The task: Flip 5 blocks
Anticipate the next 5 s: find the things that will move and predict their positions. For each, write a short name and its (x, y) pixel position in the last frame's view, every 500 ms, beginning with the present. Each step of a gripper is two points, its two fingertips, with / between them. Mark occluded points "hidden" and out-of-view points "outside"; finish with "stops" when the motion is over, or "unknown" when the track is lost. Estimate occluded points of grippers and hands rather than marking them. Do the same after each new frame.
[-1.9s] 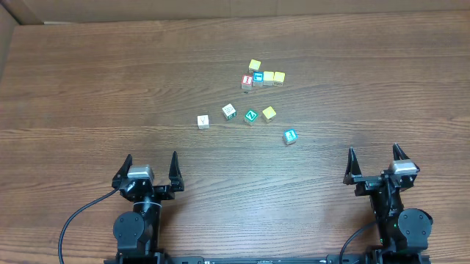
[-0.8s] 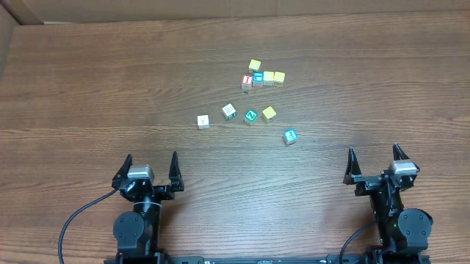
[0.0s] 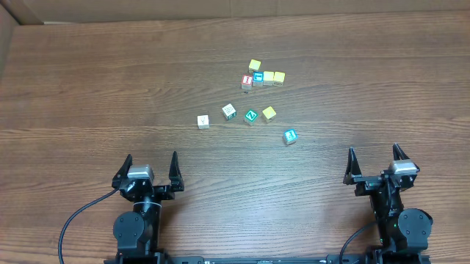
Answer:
robot's left gripper: (132, 156)/(171, 154) (132, 156)/(171, 154) (132, 156)/(171, 154) (132, 156)/(171, 154) (132, 156)/(171, 154) (132, 156)/(171, 154) (133, 156)/(172, 154) (143, 154)/(181, 156) (116, 145)/(165, 151) (122, 102)/(169, 105) (159, 106)/(190, 101)
robot's right gripper: (352, 149)/(393, 145) (352, 149)/(393, 145) (352, 149)/(393, 145) (352, 149)/(393, 145) (352, 149)/(393, 145) (352, 149)/(393, 145) (351, 149)/(391, 145) (351, 148)/(384, 147) (365, 137)/(405, 134) (365, 98)/(407, 105) (330, 94)/(357, 104)

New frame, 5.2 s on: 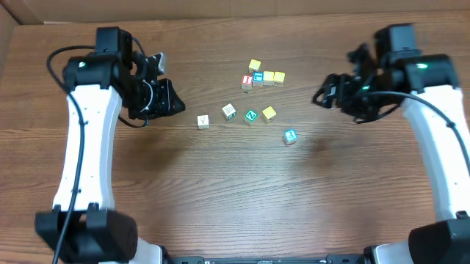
robot's left gripper: (177, 109)/(180, 108) (162, 117)/(187, 110) (149, 113)/(183, 104) stops
robot's right gripper: (311, 102)/(337, 109) (276, 119)/(307, 117) (278, 126)/(308, 118) (282, 141)/(303, 134) (281, 137)/(297, 133) (285, 138)/(294, 136) (262, 150)/(271, 149) (253, 156)/(263, 156) (252, 151)/(262, 150) (249, 153)/(262, 152) (250, 148)/(273, 147)

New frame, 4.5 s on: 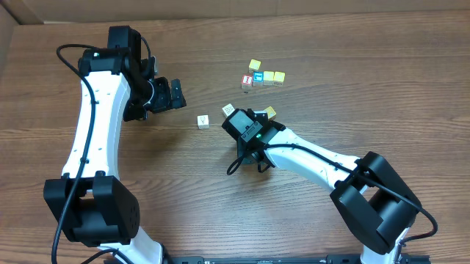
robot's right gripper: (249, 153)/(262, 152) (250, 148)/(273, 147) (257, 108)/(278, 105) (258, 113)/(276, 107) (262, 116)/(279, 110) (257, 117)/(275, 110) (261, 117)/(275, 112) (264, 114)/(275, 110) (271, 122)/(279, 119) (272, 134)/(281, 133) (267, 146)/(276, 146)

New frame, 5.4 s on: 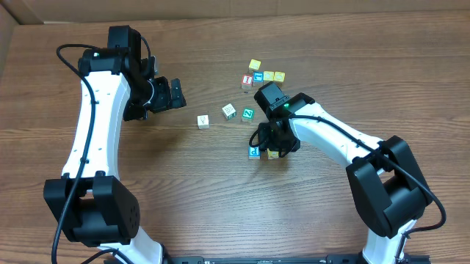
yellow block: (273, 152) (273, 152) (273, 152) (271, 152) (267, 152) stops
robot's right gripper: (263, 147)/(280, 147) (277, 137)/(288, 138) (286, 150)/(286, 150) (277, 155)/(277, 155) (276, 151)/(277, 151) (276, 148)/(277, 148) (274, 150)/(276, 150) (274, 150)/(276, 151) (272, 150)/(275, 150) (271, 139)/(274, 139) (270, 142)/(273, 142)

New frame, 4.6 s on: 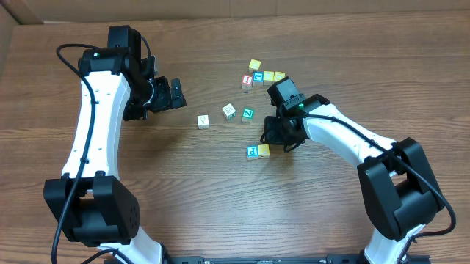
robot's right gripper: (271, 139)/(274, 139) (270, 143)/(273, 143) (267, 134)/(274, 135) (244, 104)/(260, 107) (240, 109)/(257, 111) (240, 107)/(256, 109) (240, 109)/(256, 111) (242, 112)/(257, 114) (247, 116)/(258, 117) (251, 115)/(263, 116) (251, 97)/(270, 99)

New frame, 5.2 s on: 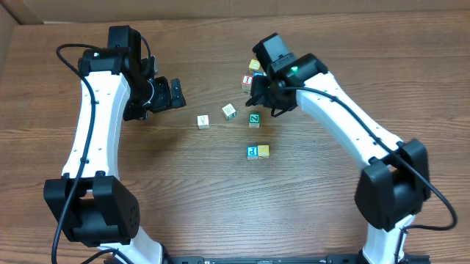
green Z block: (254, 120) hidden (254, 120) (254, 122) (254, 123) (236, 142) (233, 150) stops
robot's left gripper: (147, 113)/(182, 104) (147, 113)/(182, 104) (147, 113)/(182, 104) (147, 113)/(182, 104) (147, 113)/(182, 104) (147, 113)/(182, 104) (147, 113)/(182, 104) (147, 113)/(182, 104) (147, 112)/(182, 103) (169, 107)/(183, 102) (211, 140)/(211, 140)
robot's right gripper: (253, 99)/(274, 102) (244, 121)/(261, 121) (249, 118)/(261, 118) (251, 120)/(263, 121) (250, 124)/(261, 124) (232, 142)/(243, 142) (229, 150)/(240, 149) (224, 144)/(245, 141) (310, 83)/(337, 90) (377, 77)/(409, 95) (384, 71)/(416, 90)

